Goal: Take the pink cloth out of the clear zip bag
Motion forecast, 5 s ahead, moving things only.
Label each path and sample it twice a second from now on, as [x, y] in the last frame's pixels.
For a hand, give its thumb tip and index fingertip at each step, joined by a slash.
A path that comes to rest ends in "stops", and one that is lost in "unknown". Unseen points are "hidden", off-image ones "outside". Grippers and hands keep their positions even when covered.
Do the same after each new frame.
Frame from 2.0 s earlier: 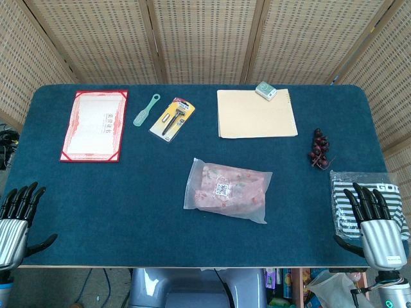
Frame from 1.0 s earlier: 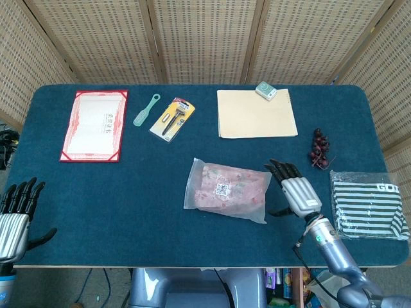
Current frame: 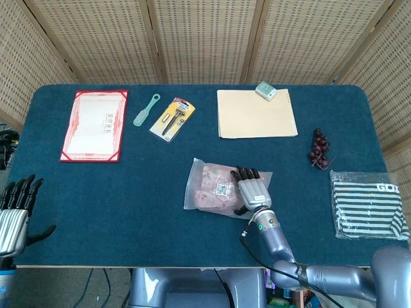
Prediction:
pink cloth: [229, 191] [231, 191] [220, 191] [191, 179] [182, 181] [177, 183] [173, 184] [172, 184] [174, 184] [182, 182] [184, 181]
clear zip bag: [227, 191] [229, 191] [220, 192] [192, 178] [183, 181] [178, 182] [173, 183] [173, 184] [175, 184] [180, 182] [182, 180]
left hand: [55, 226]/[42, 179] [57, 225]/[45, 178] [61, 219]/[51, 172] [88, 184]/[88, 138] [121, 181]/[124, 151] [140, 184]/[146, 159] [153, 185]/[159, 167] [159, 183]/[164, 168] [162, 180]/[166, 167] [168, 176]/[172, 164] [170, 172]/[174, 161]
right hand: [235, 212]/[231, 171] [239, 212]/[235, 182] [230, 208]/[227, 187] [205, 193]/[197, 171] [197, 194]/[188, 173] [192, 196]/[184, 174] [187, 197]/[179, 175] [187, 198]/[178, 175] [193, 198]/[183, 173] [214, 196]/[199, 158] [223, 191]/[217, 172]

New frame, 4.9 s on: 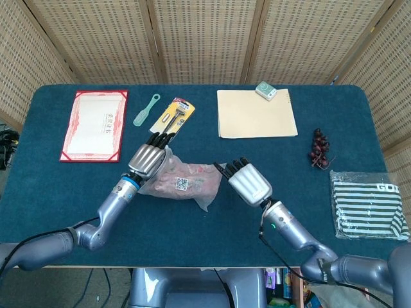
pink cloth: [184, 181] [184, 180] [184, 180] [184, 180] [183, 180] [182, 179] [182, 179] [182, 179] [177, 171] [141, 156] [117, 153]
clear zip bag: [182, 180] [183, 179] [183, 179] [183, 180] [182, 179] [181, 179] [180, 179] [180, 179] [184, 172] [216, 165] [241, 164]
left hand: [170, 173]/[173, 161] [171, 171]/[174, 160] [171, 171]/[174, 160] [171, 172]/[174, 161] [170, 171]/[173, 160] [168, 171]/[171, 160] [168, 171]/[171, 160] [167, 171]/[170, 160] [155, 167]/[160, 150] [118, 155]/[122, 133] [92, 150]/[96, 128]
right hand: [225, 185]/[215, 164] [214, 212]/[225, 203] [198, 209]/[207, 202] [194, 201]/[203, 196] [188, 201]/[195, 194] [190, 200]/[195, 193] [191, 199]/[194, 193] [192, 199]/[195, 192] [203, 197]/[207, 189] [241, 188]/[247, 179] [267, 181]/[275, 172]

